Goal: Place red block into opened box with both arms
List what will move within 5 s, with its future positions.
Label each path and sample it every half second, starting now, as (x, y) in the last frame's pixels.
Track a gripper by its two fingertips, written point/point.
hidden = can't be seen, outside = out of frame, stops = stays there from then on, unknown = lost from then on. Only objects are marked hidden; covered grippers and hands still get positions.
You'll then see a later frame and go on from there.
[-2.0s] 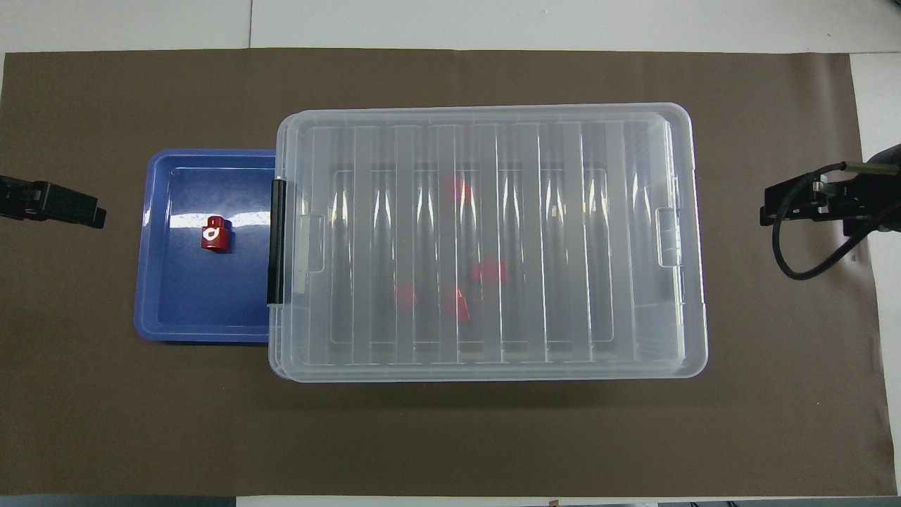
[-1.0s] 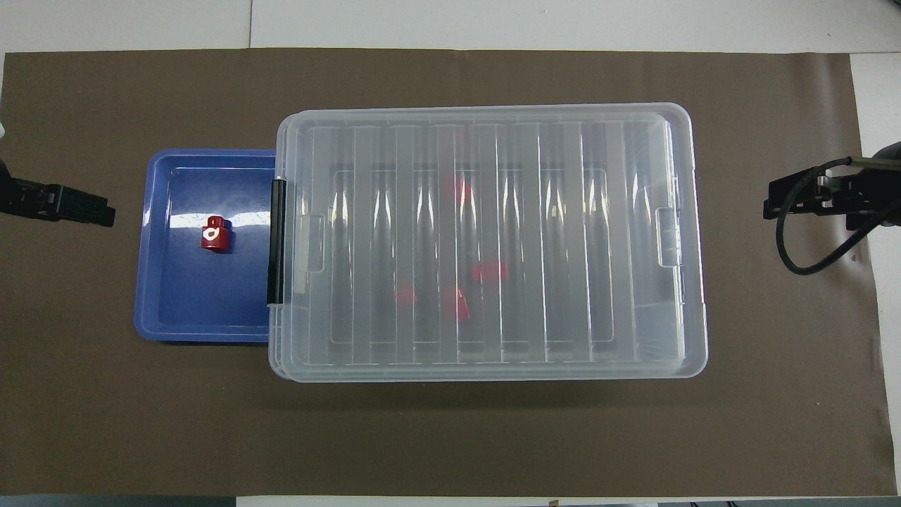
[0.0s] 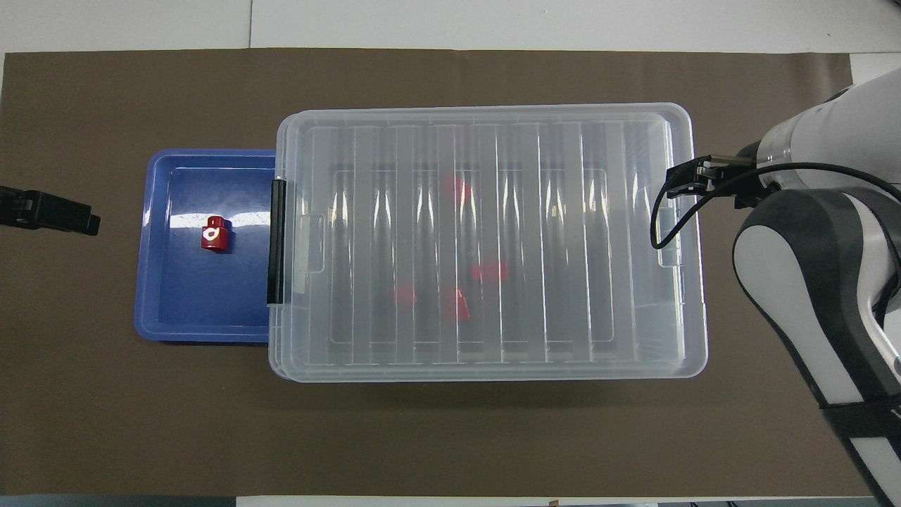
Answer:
clear plastic lid: (490, 242) (490, 242) (494, 242) (520, 241) (559, 242) (588, 243) (615, 245) (639, 245) (649, 245) stops
red block: (215, 234) (215, 234) (215, 234) (215, 234) (215, 234) (215, 234) (215, 234) (215, 234) (215, 234) (214, 231) (190, 219)
robot's left gripper: (86, 223)/(9, 216) (88, 212)/(12, 205) (93, 211)/(16, 204) (99, 212)/(23, 203) (140, 204)/(72, 198) (191, 222)/(134, 217) (220, 232)/(169, 228) (233, 232)/(185, 228) (236, 233)/(188, 231) (222, 230)/(204, 230) (193, 222)/(171, 220)
robot's right gripper: (736, 199)/(674, 190) (726, 214)/(666, 207) (736, 222)/(678, 220) (765, 216)/(707, 219) (805, 214)/(748, 221) (831, 213)/(774, 223) (858, 216)/(800, 228) (888, 216)/(830, 231) outside/(842, 233) outside/(846, 232) (893, 196)/(827, 212)

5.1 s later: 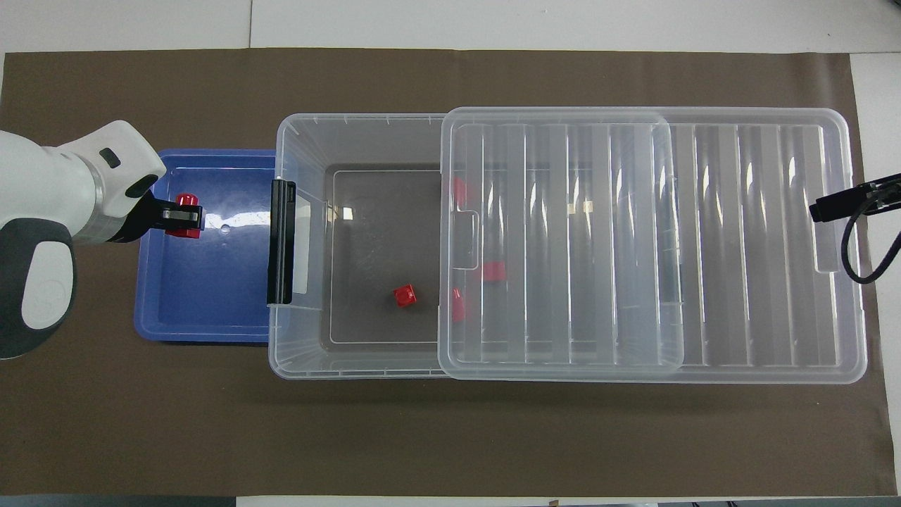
clear plastic lid: (649, 245) (649, 245) (649, 245) (649, 245) (649, 245) (649, 245) (649, 245) (649, 245) (649, 245) (642, 243) (612, 241)
red block: (184, 215) (306, 218) (363, 220) hidden hidden (362, 210) stops
robot's left gripper: (196, 217)/(173, 216) (318, 217)/(296, 218) (366, 215)/(347, 216) (377, 210)/(358, 211) (387, 206)/(353, 209) (387, 195)/(334, 200) (349, 206)/(288, 211) (261, 203)/(197, 202) (193, 205)/(128, 200) (142, 200)/(72, 195) (127, 208)/(56, 202)
robot's right gripper: (889, 196)/(818, 212) (862, 222)/(780, 230) (835, 229)/(756, 230) (833, 230)/(754, 232) (834, 233)/(755, 234) (842, 235)/(767, 236) (886, 230)/(874, 232) (898, 232)/(897, 232) (873, 230)/(873, 230) (850, 232)/(849, 232) (819, 225)/(818, 225)

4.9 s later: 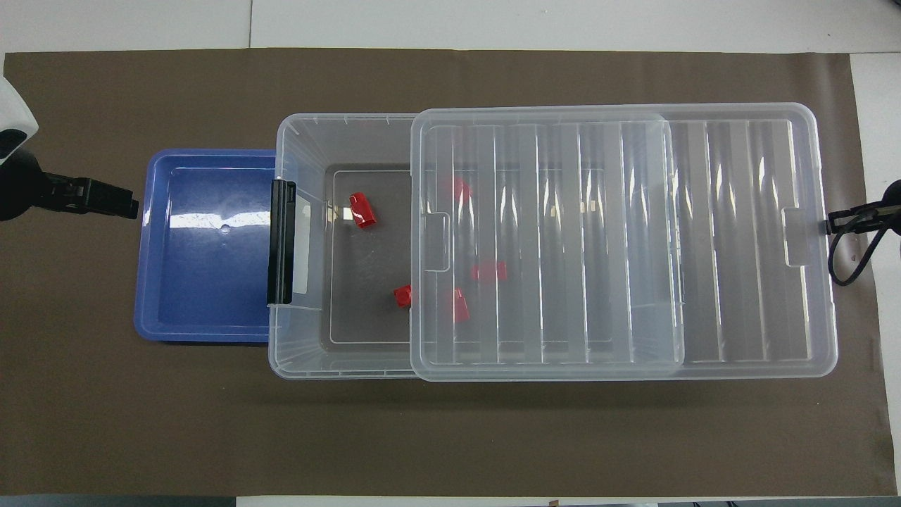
clear plastic lid: (619, 241) (572, 241) (523, 241) (502, 242) (488, 242) stops
robot's right gripper: (826, 227)/(826, 227) (779, 220)/(779, 220) (729, 219)/(728, 219) (707, 222)/(706, 222) (697, 224)/(696, 224) (709, 224)/(708, 224) (820, 212)/(766, 208) (854, 231)/(774, 226) (864, 232)/(783, 225) (874, 233)/(793, 225) (875, 232)/(794, 224)

